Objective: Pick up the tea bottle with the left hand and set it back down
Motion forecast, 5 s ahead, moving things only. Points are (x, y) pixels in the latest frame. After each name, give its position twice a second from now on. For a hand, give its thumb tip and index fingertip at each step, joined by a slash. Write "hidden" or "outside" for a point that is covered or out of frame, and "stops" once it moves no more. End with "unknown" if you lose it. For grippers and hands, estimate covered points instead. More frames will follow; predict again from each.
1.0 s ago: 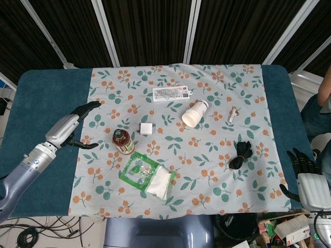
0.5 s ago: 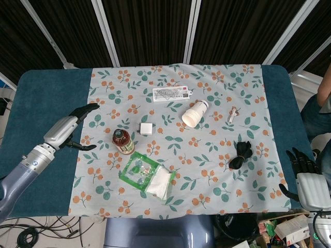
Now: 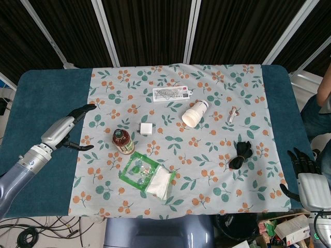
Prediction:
brown tea bottle with green label: (124, 142) (124, 142) (124, 142) (124, 142) (124, 142) (124, 141) (125, 136) (126, 127) (130, 125) (137, 127) (129, 124)
left robot hand: (94, 146)/(96, 106) (90, 149)/(87, 111) (98, 152)/(93, 122) (112, 152)/(110, 122) (122, 153)/(120, 124) (129, 151)/(130, 128) (130, 144)/(136, 127) (129, 137)/(139, 116) (130, 136)/(144, 113) (142, 138)/(151, 116) (128, 129)/(141, 104)

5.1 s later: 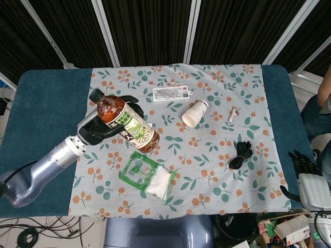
brown tea bottle with green label: (127, 123) (127, 136) (118, 134) (120, 130) (127, 130) (116, 130) (117, 137) (118, 139) (119, 140) (119, 143) (115, 144)
left robot hand: (124, 127)/(138, 101) (128, 146)/(141, 123) (121, 145)/(135, 127) (122, 140)/(135, 120) (130, 137)/(139, 115) (117, 135)/(127, 113) (121, 145)/(129, 125) (123, 146)/(128, 127) (123, 145)/(128, 129) (123, 149)/(128, 130) (117, 155)/(121, 124)

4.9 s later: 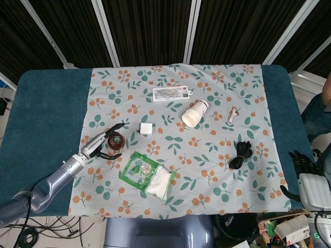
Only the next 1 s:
left robot hand: (122, 154)/(125, 124) (100, 161)/(105, 123) (58, 158)/(57, 120)

